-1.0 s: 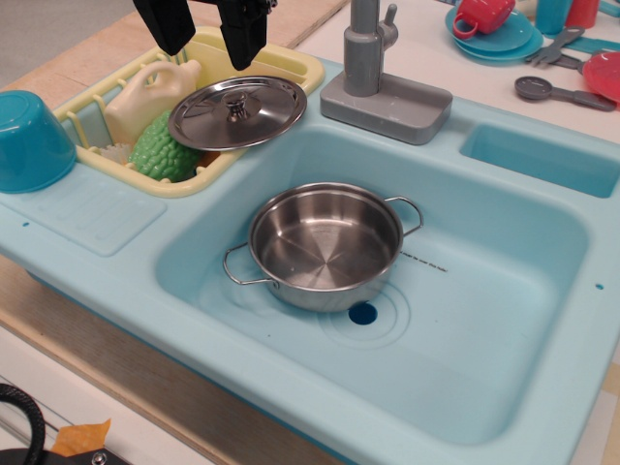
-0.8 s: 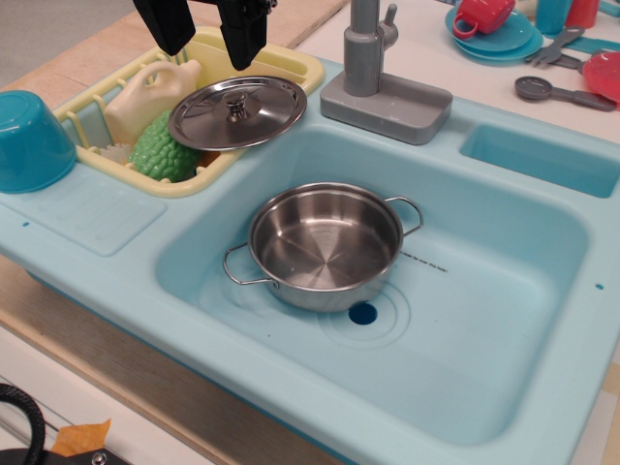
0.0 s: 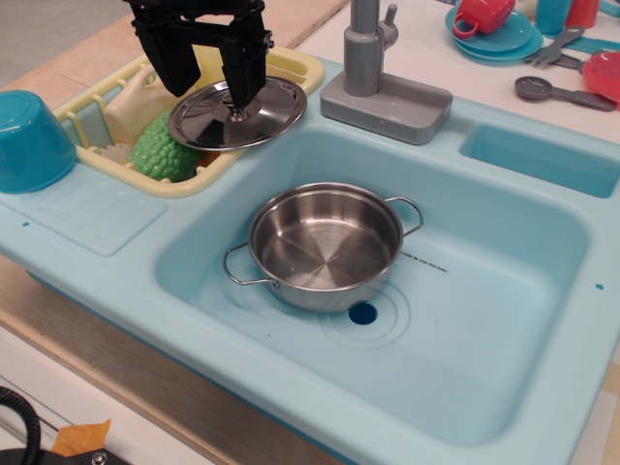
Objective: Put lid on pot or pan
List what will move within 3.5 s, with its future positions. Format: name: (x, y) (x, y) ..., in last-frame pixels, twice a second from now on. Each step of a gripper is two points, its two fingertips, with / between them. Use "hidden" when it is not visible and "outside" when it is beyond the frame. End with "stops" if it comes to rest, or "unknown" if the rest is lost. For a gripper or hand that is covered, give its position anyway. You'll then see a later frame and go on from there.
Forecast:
round steel lid: (237, 112) (237, 112) (225, 111) (255, 115) (285, 118) (307, 145) (324, 189) (332, 228)
black robot gripper: (180, 93)/(241, 107) (185, 103)/(242, 115) (210, 112)/(232, 116) (239, 116)/(265, 120) (268, 120)/(297, 123) (290, 147)/(319, 150) (306, 190)/(334, 193) (299, 186)/(353, 193)

